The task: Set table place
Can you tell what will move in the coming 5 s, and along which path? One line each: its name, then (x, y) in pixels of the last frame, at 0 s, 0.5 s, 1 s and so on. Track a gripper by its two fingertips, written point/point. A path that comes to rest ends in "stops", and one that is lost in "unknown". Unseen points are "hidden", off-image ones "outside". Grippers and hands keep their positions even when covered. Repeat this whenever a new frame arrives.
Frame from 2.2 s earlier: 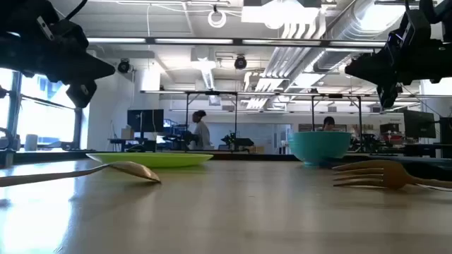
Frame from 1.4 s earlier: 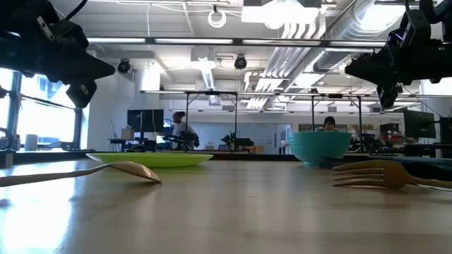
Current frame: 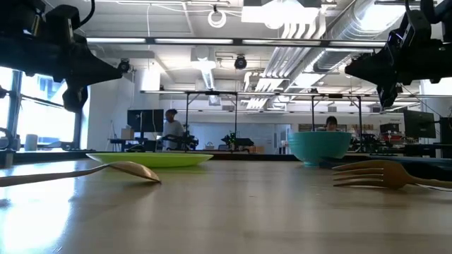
green plate: (150, 159) (150, 159) (150, 159) (150, 159) (150, 159) (161, 160) (196, 162) (231, 164) stops
teal bowl: (320, 147) (320, 147) (320, 147) (320, 147) (320, 147) (320, 147) (320, 147) (320, 147) (320, 147) (320, 147) (296, 96)
robot's left gripper: (124, 76)/(124, 76) (133, 80)/(133, 80) (139, 95)/(139, 95) (134, 124)/(134, 124) (122, 147)/(122, 147) (121, 159)/(121, 160) (163, 162)/(163, 162) (166, 143)/(166, 143) (169, 95)/(172, 94) (151, 89)/(161, 87) (149, 88)/(160, 86)
robot's right gripper: (345, 71)/(345, 71) (345, 51)/(345, 51) (339, 20)/(339, 20) (306, 13)/(306, 13) (292, 28)/(292, 28) (297, 20)/(297, 20) (298, 18)/(298, 18) (319, 39)/(319, 39) (334, 87)/(340, 86) (333, 140)/(343, 140) (330, 130)/(330, 130)

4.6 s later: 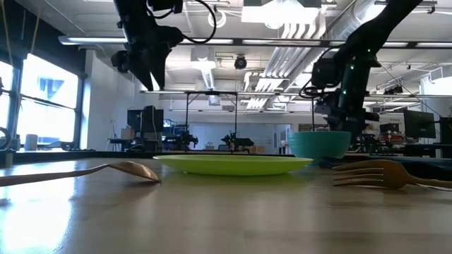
teal bowl: (320, 147) (288, 77) (261, 62) (237, 115) (232, 132) (239, 133) (241, 134) (243, 136) (245, 137) (246, 136) (248, 136)
robot's left gripper: (151, 89)/(162, 86) (148, 84)/(159, 82) (133, 61)/(143, 57) (124, 62)/(134, 59) stops
robot's right gripper: (335, 147)/(345, 147) (316, 106)/(316, 106) (277, 60)/(277, 60) (246, 132)/(246, 132) (254, 140)/(254, 140) (261, 128)/(261, 128) (260, 129)/(260, 129) (264, 132)/(264, 132) (264, 132)/(265, 132) (263, 132)/(266, 133) (282, 80)/(288, 83)

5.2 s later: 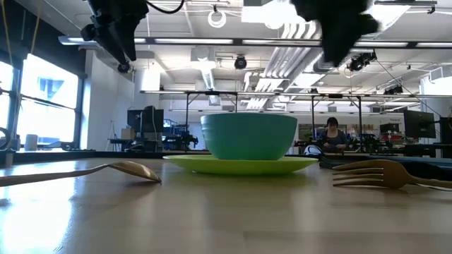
gold fork: (394, 176) (394, 176) (394, 176) (372, 128) (345, 68) (317, 8) (267, 23) (233, 24) (211, 20) (189, 29) (163, 58)
robot's left gripper: (123, 63)/(132, 60) (128, 61)/(137, 58) (128, 61)/(138, 57) (128, 62)/(139, 58) (128, 62)/(138, 58) (184, 48)/(191, 35) (246, 31)/(248, 10) (247, 36)/(252, 18) (245, 36)/(245, 35) (225, 20)/(225, 20) (205, 46)/(205, 46)
robot's right gripper: (329, 63)/(337, 67) (412, 108)/(411, 114) (380, 156)/(369, 159) (376, 183)/(365, 182) (350, 170)/(350, 170) outside outside (232, 1)/(232, 1) (237, 17)/(237, 17) outside (255, 9)/(259, 15)

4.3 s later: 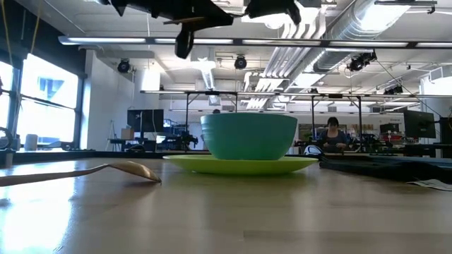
gold fork: (199, 18) (173, 47) (147, 76) (121, 105) (119, 123) (118, 140) (122, 151) (125, 154) (129, 159) (130, 164) (131, 165)
robot's left gripper: (234, 24)/(234, 24) (222, 28)/(222, 28) (162, 84)/(162, 84) (155, 115)/(155, 115) (150, 133)/(150, 133) (148, 153)/(148, 153) (155, 167)/(155, 167) (151, 169)/(152, 169) (150, 171)/(152, 170) (146, 173)/(155, 169) (129, 164)/(141, 160)
robot's right gripper: (246, 12)/(248, 16) (252, 6)/(256, 11) (256, 9)/(260, 14) (256, 9)/(260, 15) (257, 9)/(260, 14) (257, 6)/(260, 12) (257, 5)/(260, 11) (257, 5)/(260, 11) (257, 5)/(260, 11) (257, 2)/(260, 9) (257, 0)/(259, 8)

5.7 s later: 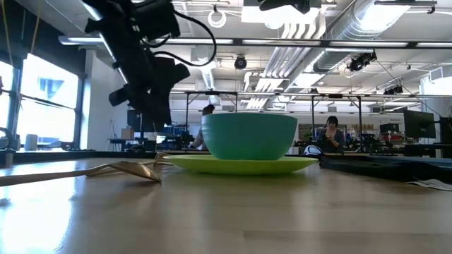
gold fork: (131, 165) (127, 165) (124, 166) (120, 166) (121, 165) (121, 165) (117, 165) (111, 163) (124, 150) (122, 148) (125, 160)
robot's left gripper: (165, 125)/(171, 124) (171, 139)/(171, 138) (166, 155)/(166, 155) (152, 157)/(152, 157) (148, 141)/(151, 142) (143, 140)/(154, 143) (139, 159)/(148, 163) (154, 161)/(154, 161) (162, 149)/(162, 149) (149, 148)/(149, 148) (148, 155)/(148, 155)

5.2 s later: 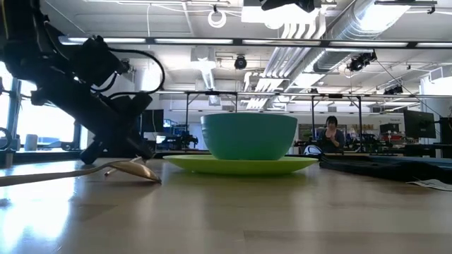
robot's left gripper: (152, 160)/(152, 160) (149, 168)/(158, 163) (143, 156)/(149, 150) (99, 149)/(99, 149) (113, 170)/(113, 170) (122, 166)/(122, 166) (124, 170)/(124, 170) (101, 116)/(101, 116) (50, 95)/(50, 95) outside (11, 149)/(16, 141)
robot's right gripper: (259, 1)/(262, 8) (259, 1)/(262, 8) outside/(262, 7) (259, 1)/(262, 9) (259, 1)/(262, 9) (259, 1)/(262, 9) (259, 1)/(262, 9) (259, 2)/(262, 9) (265, 6)/(267, 13) (277, 8)/(278, 15) (319, 84)/(320, 85)

